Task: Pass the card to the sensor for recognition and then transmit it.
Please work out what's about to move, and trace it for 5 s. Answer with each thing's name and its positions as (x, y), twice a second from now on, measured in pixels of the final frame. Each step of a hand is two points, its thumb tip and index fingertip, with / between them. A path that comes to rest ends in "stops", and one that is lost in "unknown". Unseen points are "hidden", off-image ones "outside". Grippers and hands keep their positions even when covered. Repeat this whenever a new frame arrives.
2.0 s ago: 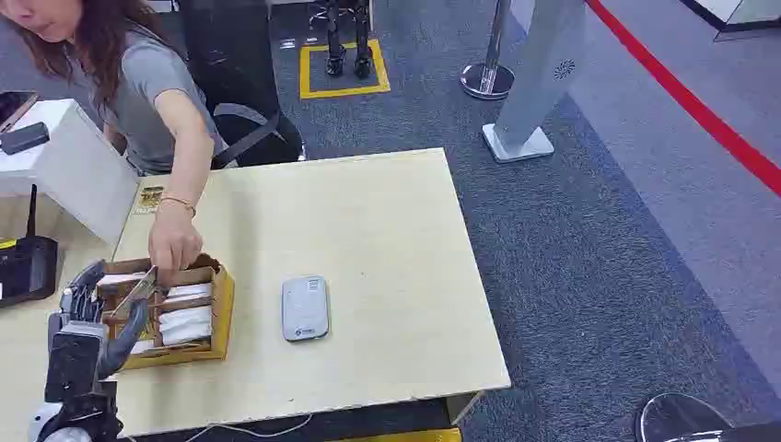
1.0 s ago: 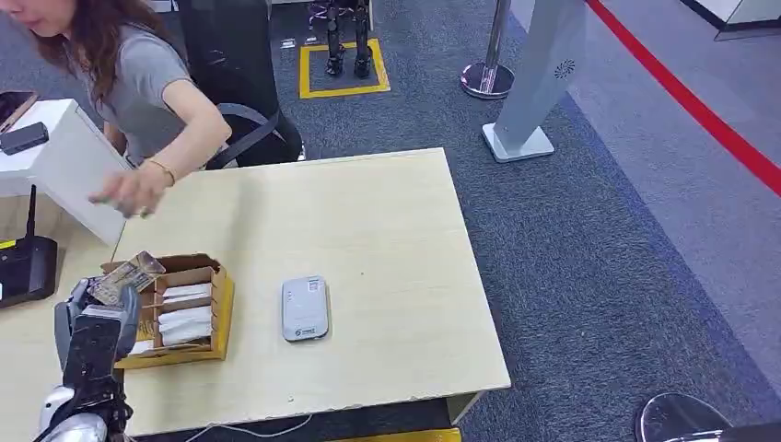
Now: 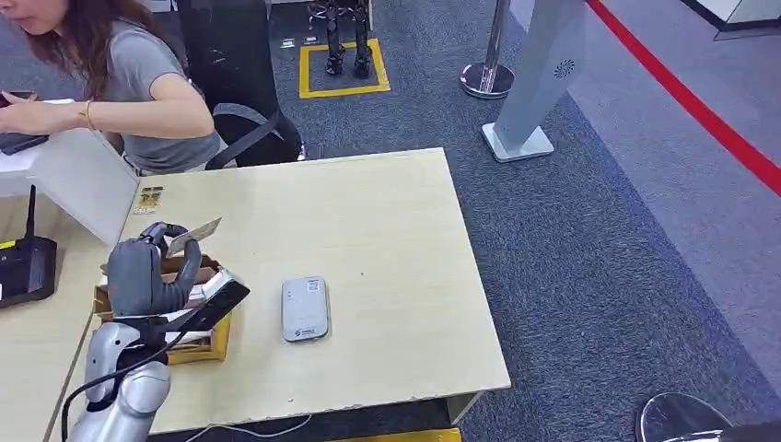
printed card: (194, 236) (224, 246) (271, 267) (283, 277) (290, 281) (294, 281) (298, 284) (301, 291) (301, 292) (295, 286) (279, 269)
robot hand: (192, 243)/(183, 230) (220, 253)/(215, 239) (265, 272)/(265, 258) (276, 282)/(277, 269) (282, 287)/(284, 272) (286, 286)/(290, 271) (290, 289)/(295, 275) (294, 293)/(299, 278) (294, 296)/(299, 280) (288, 290)/(292, 274) (270, 275)/(273, 259)
human hand on the right: (2, 93)/(0, 122) (14, 76)/(0, 102) (18, 60)/(0, 84) (11, 82)/(0, 105) (20, 76)/(0, 100) (17, 78)/(0, 102) (17, 76)/(0, 101) (18, 76)/(0, 100) (17, 71)/(0, 93) (107, 130)/(99, 148) (223, 208)/(230, 226)

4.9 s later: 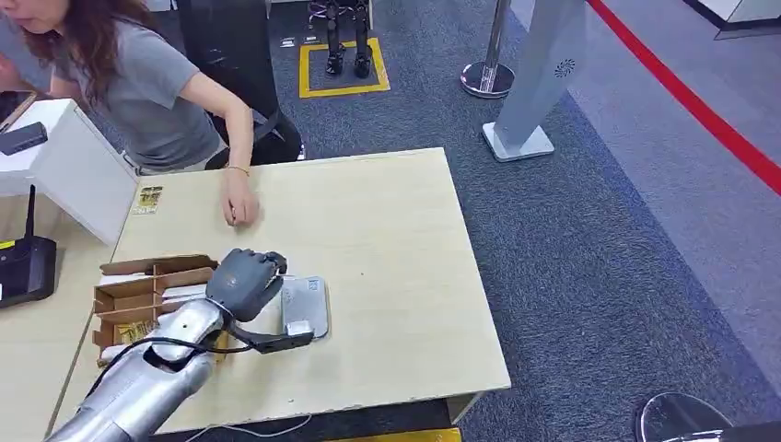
printed card: (288, 276) (241, 241) (189, 215) (171, 210) (171, 195) (187, 198) (202, 199) stops
robot hand: (279, 281)/(283, 265) (231, 250)/(233, 235) (179, 229)/(179, 213) (163, 224)/(160, 208) (166, 230)/(161, 185) (205, 244)/(163, 179) (233, 270)/(182, 195) (216, 337)/(158, 262) (173, 344)/(113, 274) (151, 339)/(97, 269) (139, 353)/(105, 280)
human hand on the right: (226, 211)/(232, 225) (212, 194)/(224, 230) (178, 188)/(190, 235) (171, 200)/(174, 219) (173, 188)/(177, 200) (181, 188)/(182, 201) (190, 184)/(193, 206) stops

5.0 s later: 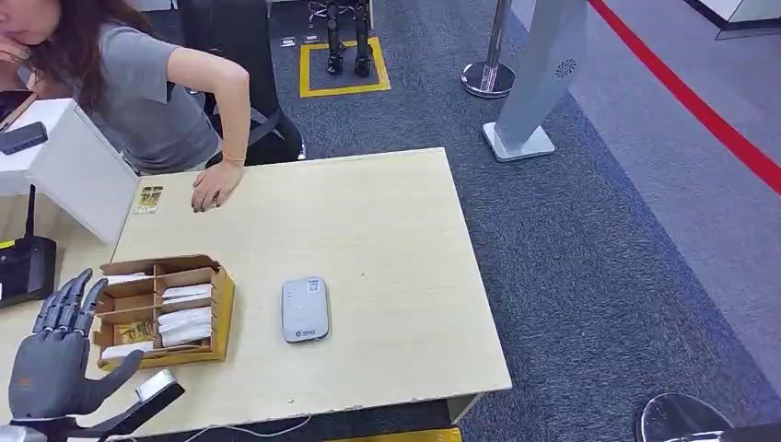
robot hand: (139, 353)/(105, 280) (131, 374)/(118, 302) (143, 377)/(132, 306) (153, 377)/(142, 309) (163, 378)/(153, 311) (171, 379)/(162, 310) (175, 370)/(168, 302) (179, 365)/(173, 295) (178, 366)/(172, 296) (179, 367)/(174, 300) (179, 364)/(175, 304)

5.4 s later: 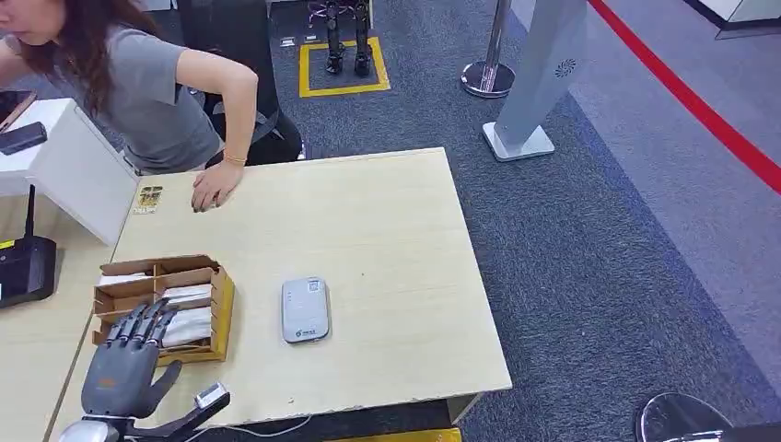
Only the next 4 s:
printed card: hidden hidden hidden (179, 346) (173, 326) (165, 286) (144, 200) (121, 193) (88, 188)
white folded tissues: (185, 325) (185, 325) (185, 325) (185, 325) (186, 315) (186, 304) stops
robot hand: (178, 361)/(176, 308) (180, 360)/(178, 318) (180, 358)/(180, 329) (180, 350)/(176, 338) (179, 329)/(174, 317) (171, 290)/(167, 277) (144, 209)/(139, 197) (122, 201)/(117, 188) (81, 195)/(76, 181)
human hand on the right: (194, 184)/(195, 210) (194, 184)/(195, 210) (194, 184)/(195, 210) (194, 184)/(195, 210) (194, 184)/(195, 210) (194, 184)/(195, 210) (194, 184)/(195, 210) (155, 170)/(195, 210) (89, 181)/(90, 189)

